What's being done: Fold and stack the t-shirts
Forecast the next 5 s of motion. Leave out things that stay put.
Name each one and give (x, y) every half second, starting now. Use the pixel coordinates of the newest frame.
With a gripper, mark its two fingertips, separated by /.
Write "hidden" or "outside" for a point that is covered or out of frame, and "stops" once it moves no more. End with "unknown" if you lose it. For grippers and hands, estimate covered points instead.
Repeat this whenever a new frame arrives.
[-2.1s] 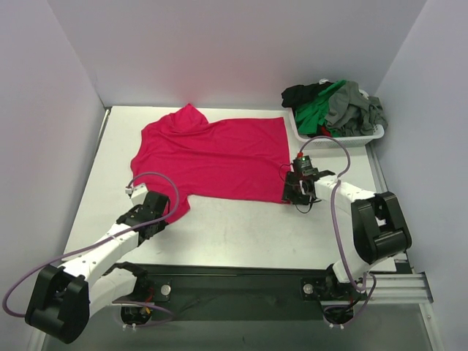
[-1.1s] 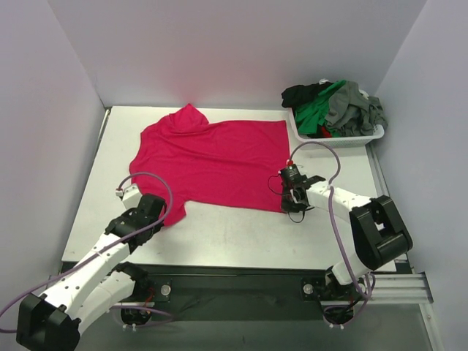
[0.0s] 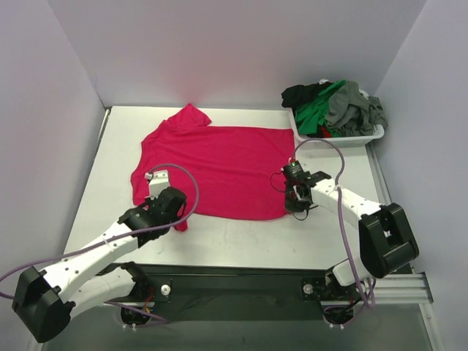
red t-shirt: (213, 169) (216, 165) (218, 161) (220, 159) (220, 158) (220, 161) (220, 165) (220, 167) (221, 163) (220, 159) (219, 156)
robot's left gripper: (167, 210)/(168, 209) (166, 186)/(167, 186) (172, 166)/(173, 166) (166, 156)/(167, 156) (159, 149)/(160, 149) (151, 159)/(153, 159) (148, 175)/(150, 175) (145, 184)/(146, 184) (146, 172)/(147, 172) (152, 151)/(154, 150) (157, 138)/(158, 138)
robot's right gripper: (290, 211)/(290, 211) (288, 187)/(288, 187) (291, 181)/(291, 181) (291, 171)/(291, 171) (290, 173)/(290, 173) (287, 191)/(287, 191) (290, 209)/(290, 209) (290, 214)/(290, 214) (292, 190)/(292, 190) (289, 174)/(289, 174) (293, 166)/(293, 166)

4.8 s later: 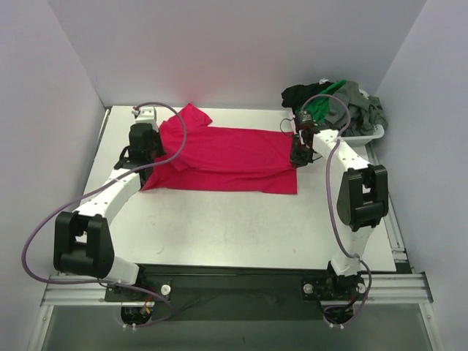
robot's left gripper: (155, 142)/(157, 142) (160, 133)/(161, 133) (160, 126)/(176, 125) (138, 153)/(161, 147) (125, 177)/(146, 167) (124, 183)/(143, 173) (130, 186)/(143, 180) (136, 180)/(138, 179) (133, 182)/(134, 181) (120, 184)/(137, 175) (152, 165)/(173, 159)
robot's right gripper: (293, 167)/(293, 167) (292, 168)/(292, 168) (286, 165)/(300, 167) (291, 183)/(302, 185) (291, 189)/(298, 190) (293, 190)/(295, 190) (293, 189)/(294, 190) (294, 191)/(294, 191) (297, 192)/(297, 192) (294, 189)/(303, 191) (270, 180)/(283, 181)

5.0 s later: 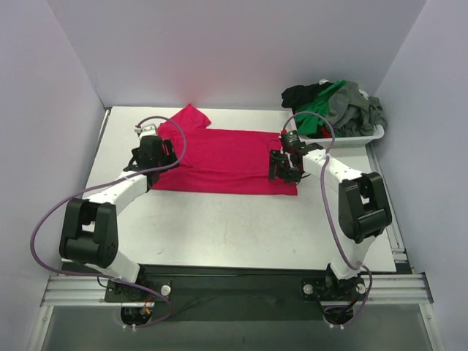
red t-shirt: (217, 157) (217, 158) (218, 164) (220, 170) stops
robot's left gripper: (152, 165)/(173, 159) (166, 170)/(185, 161) (160, 182)/(178, 171) (173, 185)/(192, 177) (179, 178)/(194, 173) (179, 178)/(189, 174) (186, 172)/(187, 172) (194, 167)/(195, 167) (197, 166)/(201, 165) (204, 164)/(221, 161) (184, 160)/(201, 154)
robot's right gripper: (270, 180)/(283, 181) (267, 185)/(279, 186) (271, 196)/(284, 197) (274, 203)/(287, 204) (272, 195)/(286, 197) (273, 196)/(287, 197) (273, 197)/(287, 198) (273, 196)/(287, 198) (274, 196)/(288, 198) (271, 188)/(286, 189) (260, 176)/(274, 177)

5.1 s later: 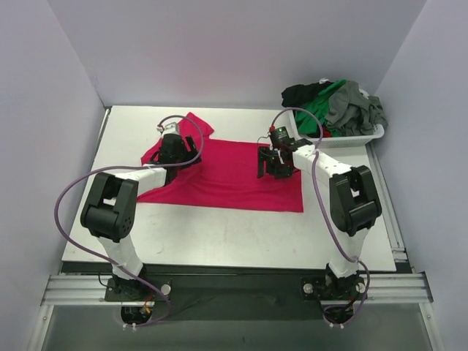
red t-shirt: (220, 171) (220, 172) (219, 183) (217, 195) (218, 197) stops
robot's left gripper: (182, 161)/(200, 155) (177, 170)/(192, 160) (172, 185)/(186, 172) (165, 197)/(179, 184) (163, 202)/(178, 190) (171, 194)/(188, 184) (168, 197)/(186, 187) (168, 198)/(185, 188) (165, 193)/(184, 184) (165, 161)/(186, 155) (177, 132)/(193, 131)
robot's right gripper: (259, 177)/(273, 178) (260, 183)/(274, 184) (262, 194)/(276, 195) (262, 209)/(277, 209) (262, 213)/(278, 213) (268, 197)/(284, 199) (283, 176)/(297, 180) (287, 172)/(301, 176) (293, 173)/(300, 176) (297, 172)/(298, 172) (295, 172)/(295, 172)

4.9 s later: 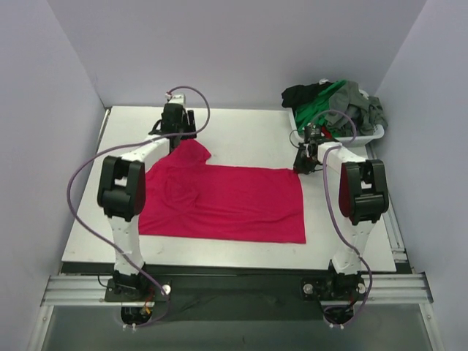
red t-shirt: (216, 199) (216, 199) (216, 199) (216, 199) (216, 199) (216, 199) (217, 198) (218, 194) (220, 185) stops
robot's left gripper: (176, 131)/(193, 130) (181, 126)/(195, 126) (179, 130)/(190, 131) (181, 134)/(191, 134) (186, 133)/(188, 133) (185, 137)/(185, 137) (182, 124)/(182, 124) (182, 114)/(182, 114) (180, 118)/(180, 118) (176, 110)/(185, 110) (174, 122)/(188, 122)
robot's right gripper: (295, 172)/(295, 172) (293, 171)/(293, 171) (293, 171)/(293, 171) (293, 171)/(293, 171) (293, 171)/(293, 171) (293, 173)/(293, 173) (297, 168)/(297, 168) (297, 157)/(297, 157) (297, 146)/(297, 146) (296, 149)/(296, 149) (294, 151)/(294, 151)

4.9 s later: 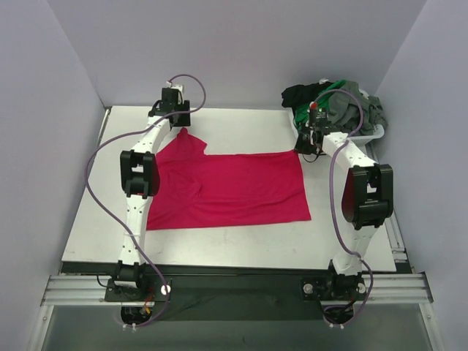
red t-shirt: (220, 186) (220, 186) (220, 186) (220, 187) (221, 190) (221, 195) (221, 199) stops
robot's left gripper: (174, 122)/(188, 121) (178, 124)/(188, 124) (185, 126)/(185, 126) (183, 127)/(183, 127) (174, 139)/(174, 139) (163, 163)/(163, 163) (152, 170)/(152, 170) (151, 181)/(151, 181) (152, 199)/(164, 194) (153, 206)/(165, 201) (151, 206)/(163, 200)
robot's right gripper: (295, 151)/(295, 151) (294, 152)/(294, 152) (294, 152)/(294, 152) (295, 152)/(295, 152) (296, 167)/(296, 167) (299, 170)/(299, 170) (301, 173)/(301, 173) (300, 182)/(303, 183) (254, 179)/(271, 179) (193, 180)/(204, 176) (174, 183)/(184, 178)

